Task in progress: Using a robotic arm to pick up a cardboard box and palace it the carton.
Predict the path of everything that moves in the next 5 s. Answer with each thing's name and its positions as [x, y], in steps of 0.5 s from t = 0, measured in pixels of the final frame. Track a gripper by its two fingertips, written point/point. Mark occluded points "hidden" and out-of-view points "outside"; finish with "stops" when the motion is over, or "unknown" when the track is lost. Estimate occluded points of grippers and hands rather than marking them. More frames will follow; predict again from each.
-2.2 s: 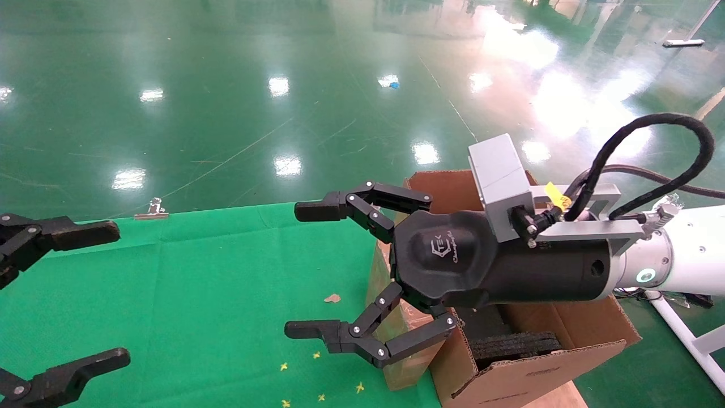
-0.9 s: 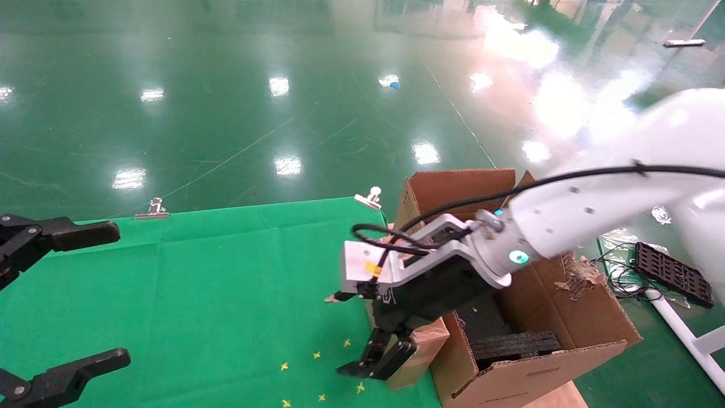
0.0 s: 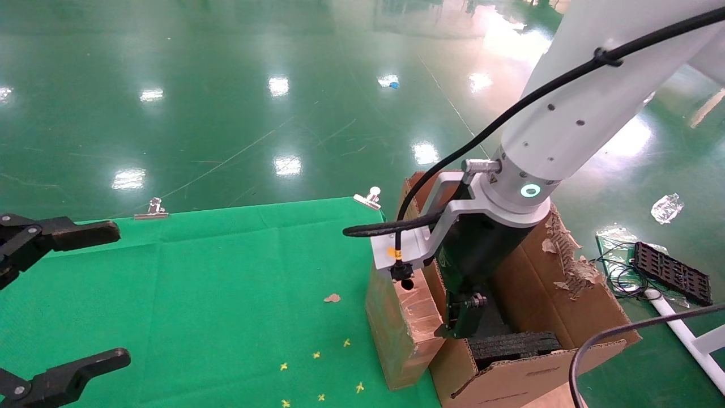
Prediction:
small brown cardboard box: [404, 312] [404, 312] [404, 312] [406, 312] [407, 312] [409, 313] [405, 299] [458, 224] [543, 179] [553, 249] [550, 275]
robot's left gripper: outside/[26, 287] outside/[26, 287] outside/[26, 287] outside/[26, 287] outside/[26, 287] [39, 403]/[35, 292] [56, 372]/[52, 308] [63, 345]/[62, 327] [63, 339]/[63, 333] [63, 344]/[62, 329] [58, 367]/[55, 311]
robot's right gripper: [428, 334]/[413, 280] [430, 341]/[416, 287] [406, 300]/[422, 256] [385, 294]/[417, 270] [391, 319]/[423, 294] [400, 332]/[426, 309] [408, 313]/[421, 301] [441, 198]/[448, 193] [542, 211]/[550, 209] [566, 267]/[574, 266] [562, 286]/[570, 284]

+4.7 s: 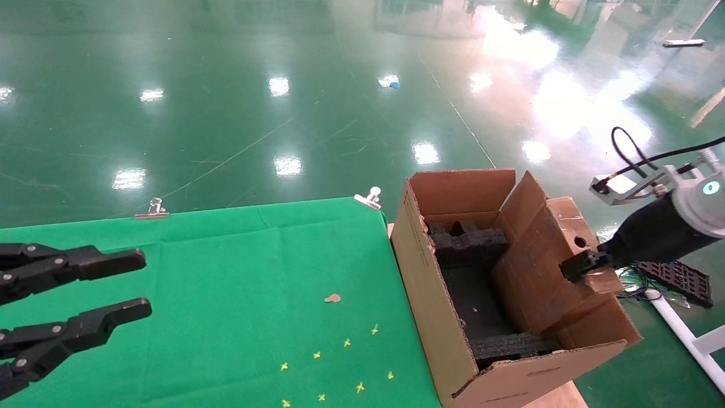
small brown cardboard box: [554, 269] [547, 280] [532, 287] [533, 288] [512, 305] [504, 309] stops
robot's left gripper: [62, 350]/[60, 323] [52, 381]/[48, 302] outside/[31, 289] outside/[26, 287] stops
robot's right gripper: [567, 276]/[575, 275] [554, 291]/[561, 289] [539, 302]/[545, 300] [540, 304]/[549, 301] [534, 299]/[552, 293] [520, 247]/[549, 236] [513, 174]/[545, 154] [451, 191]/[476, 168] [373, 227]/[392, 197] [324, 258]/[338, 213] [301, 298]/[309, 227]

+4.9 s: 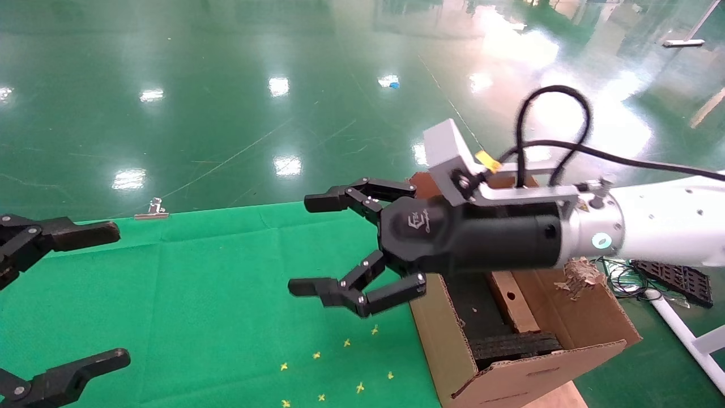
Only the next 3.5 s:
robot's right gripper: [303, 288]/[313, 223] [303, 335]/[306, 240] stops

